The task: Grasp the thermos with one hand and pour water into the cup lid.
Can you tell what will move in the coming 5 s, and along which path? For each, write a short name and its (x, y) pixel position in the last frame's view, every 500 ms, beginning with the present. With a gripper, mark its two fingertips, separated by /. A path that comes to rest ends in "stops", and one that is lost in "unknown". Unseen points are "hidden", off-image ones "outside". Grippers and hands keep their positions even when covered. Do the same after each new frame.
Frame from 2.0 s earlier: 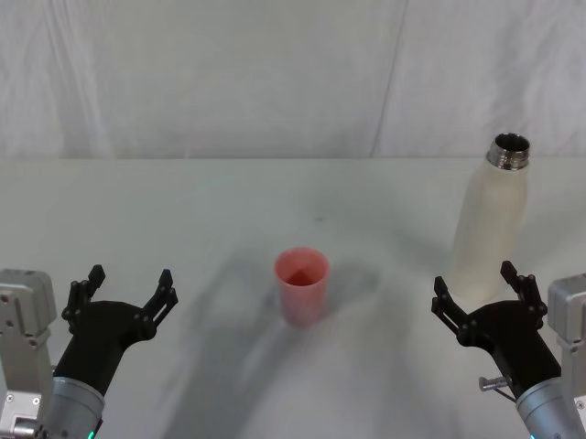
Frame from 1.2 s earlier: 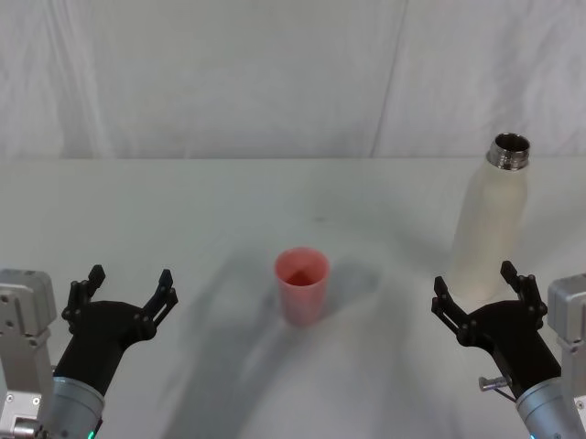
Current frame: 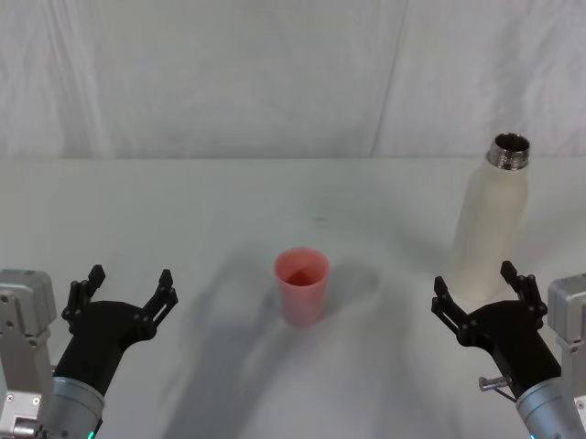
robot's right gripper: (439, 279)/(502, 267) (439, 279)/(502, 267) (461, 279)/(525, 270) (469, 264)/(531, 258) (466, 252)/(527, 247) (468, 241)/(527, 238) (463, 231)/(521, 228) (458, 225)/(515, 222) (455, 220)/(512, 216) stops

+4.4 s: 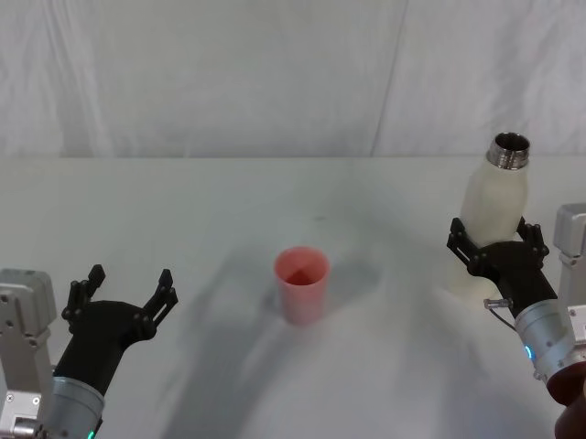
cream thermos with steel neck: (489, 222) (490, 221) (491, 219) (492, 218) (493, 193) (484, 177) (469, 176) (455, 177) (436, 183) (410, 201) (394, 213)
robot's right gripper: (455, 221)/(512, 217) (456, 221)/(511, 217) (457, 221)/(511, 217) (461, 218)/(514, 213) (461, 199)/(516, 191) (452, 182)/(508, 170) (439, 185)/(495, 158) (427, 189)/(476, 148) (412, 201)/(457, 158) (387, 225)/(419, 177) (375, 236)/(402, 188)

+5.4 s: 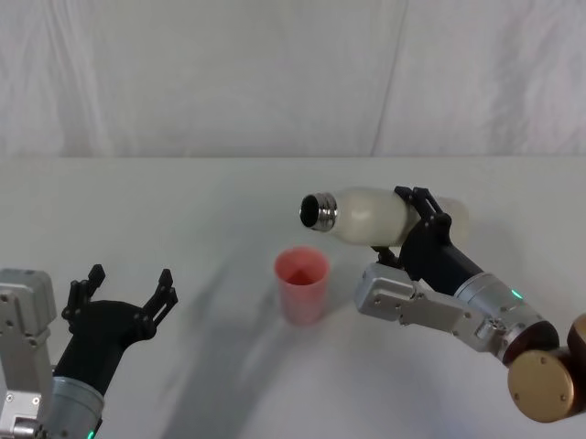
cream thermos with steel neck: (388, 217) (392, 218) (400, 219) (401, 222) (401, 226) (398, 227) (395, 228) (395, 226) (397, 223) (399, 222) (399, 219)
robot's right gripper: (370, 240)/(397, 192) (375, 240)/(401, 194) (383, 240)/(406, 194) (385, 244)/(407, 197) (386, 247)/(406, 201) (383, 248)/(403, 202) (381, 249)/(399, 203) (382, 247)/(398, 200) (384, 245)/(399, 198) (385, 243)/(399, 197) (388, 240)/(400, 194)

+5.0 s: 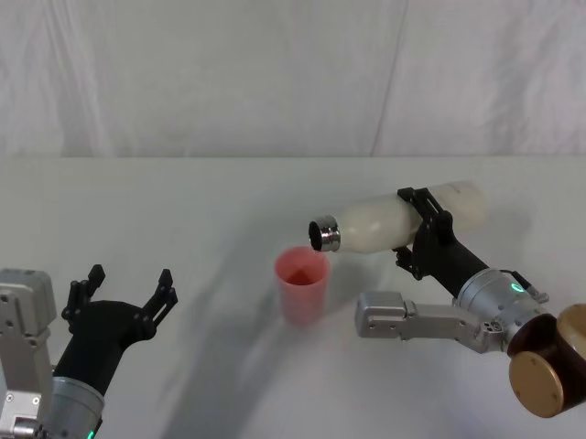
cream thermos with steel neck: (399, 219) (399, 215) (399, 213) (397, 211) (395, 209) (395, 207) (395, 206) (393, 202) (399, 186) (407, 171) (425, 160)
robot's right gripper: (388, 240)/(400, 194) (389, 236)/(400, 190) (389, 234)/(400, 188) (386, 233)/(396, 186) (384, 231)/(394, 185) (385, 232)/(394, 185) (386, 230)/(395, 183) (380, 226)/(394, 177) (382, 208)/(406, 159) (386, 192)/(422, 145) (398, 178)/(446, 137)

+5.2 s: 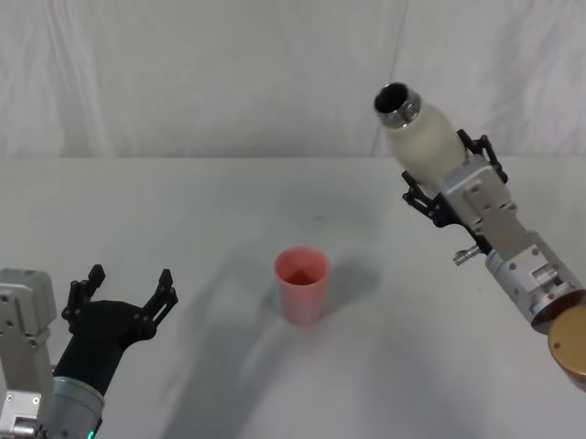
cream thermos with steel neck: (434, 156) (452, 167) (469, 178) (487, 188) (480, 201) (474, 211) (473, 214) (473, 216) stops
robot's right gripper: (405, 173)/(457, 136) (425, 169)/(482, 142) (451, 171)/(510, 155) (455, 195)/(511, 185) (448, 207)/(502, 200) (443, 213)/(496, 207) (441, 216)/(494, 211) (442, 218)/(494, 212) (442, 218)/(495, 213) (441, 218)/(497, 212) (446, 221)/(502, 216)

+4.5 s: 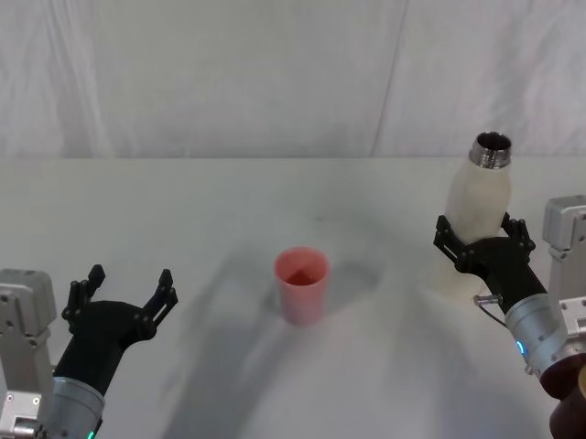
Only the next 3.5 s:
robot's right gripper: (441, 218)/(497, 212) (446, 221)/(502, 216) (452, 226)/(509, 221) (451, 247)/(510, 240) (417, 279)/(475, 270) (399, 280)/(455, 269) stops

